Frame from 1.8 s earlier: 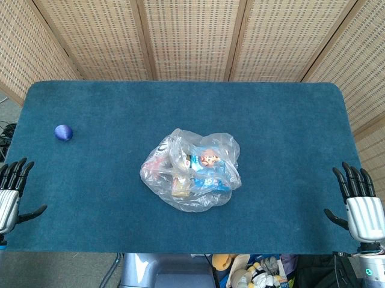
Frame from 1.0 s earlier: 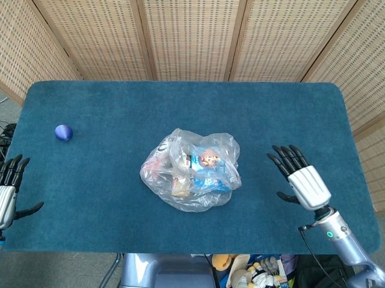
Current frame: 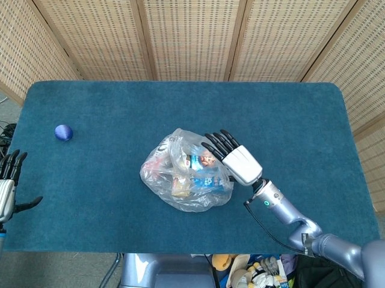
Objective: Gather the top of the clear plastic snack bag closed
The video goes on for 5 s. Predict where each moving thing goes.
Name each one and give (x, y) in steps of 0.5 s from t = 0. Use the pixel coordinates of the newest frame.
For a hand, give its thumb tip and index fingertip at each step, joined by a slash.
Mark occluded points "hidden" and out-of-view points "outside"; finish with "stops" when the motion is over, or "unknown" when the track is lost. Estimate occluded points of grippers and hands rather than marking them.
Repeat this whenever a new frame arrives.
left robot hand: (43, 197)/(27, 153) (42, 196)/(26, 151) (43, 195)/(28, 151) (50, 194)/(38, 150) (75, 194)/(68, 149) (110, 179)/(115, 147) (137, 166)/(146, 142) (150, 162)/(163, 142) (158, 164)/(172, 146) (168, 163)/(184, 147) (176, 154)/(194, 142)
right robot hand: (224, 176)/(202, 143) (210, 166)/(194, 127) (196, 152)/(189, 111) (192, 138)/(195, 97) (196, 133)/(202, 91) (199, 132)/(205, 91) (202, 129)/(209, 89) stops

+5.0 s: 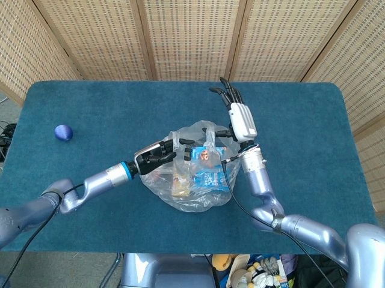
left robot hand: (176, 154)/(194, 142) (182, 163)/(201, 148) (184, 163)/(201, 141) (184, 162)/(201, 138) (185, 159)/(201, 135) (183, 160)/(200, 134) (182, 163)/(199, 136) (181, 167)/(198, 136) (181, 170)/(199, 135) (185, 170)/(204, 134) (190, 169)/(209, 134)
right robot hand: (202, 129)/(209, 89) (198, 130)/(202, 89) (196, 128)/(200, 85) (192, 127)/(195, 82) (186, 123)/(188, 76) (181, 122)/(184, 73) (179, 123)/(182, 73) (183, 120)/(187, 70) (184, 120)/(188, 71) (182, 122)/(186, 72) (180, 123)/(183, 74)

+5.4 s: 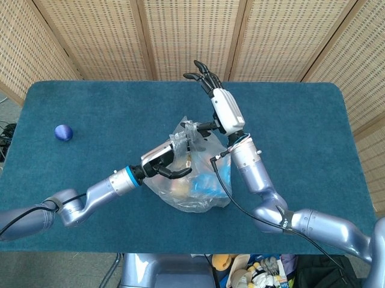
clear plastic snack bag: (189, 167) (191, 168) (190, 168) (190, 167) (191, 167) (192, 167) (192, 167) (194, 168) (196, 168) stops
left robot hand: (191, 169)/(211, 134) (199, 170)/(217, 132) (196, 168)/(213, 131) (199, 167)/(216, 130) (206, 167)/(221, 129) (212, 165)/(226, 129) (218, 164)/(229, 129) (225, 162)/(233, 128) (230, 161)/(238, 128) (233, 158)/(240, 128) (234, 158)/(241, 128)
right robot hand: (180, 124)/(183, 75) (179, 125)/(181, 76) (181, 123)/(183, 75) (181, 125)/(182, 76) (180, 125)/(180, 75) (179, 123)/(180, 73) (179, 122)/(181, 72) (180, 123)/(181, 71) (184, 125)/(183, 68) (204, 126)/(191, 66) (219, 136)/(197, 81)

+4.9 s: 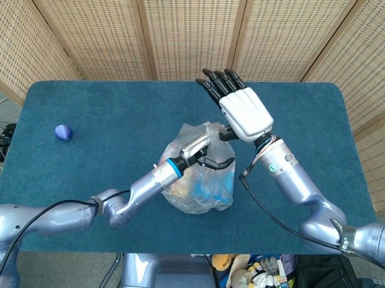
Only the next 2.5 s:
left robot hand: (234, 158)/(241, 128) (233, 155)/(242, 125) (226, 153)/(241, 124) (217, 151)/(228, 133) (212, 149)/(213, 148) (213, 147)/(208, 148)
right robot hand: (218, 134)/(196, 80) (224, 141)/(202, 88) (291, 124)/(288, 69) (292, 161)/(292, 114) (278, 190)/(278, 149) (276, 193)/(277, 152)

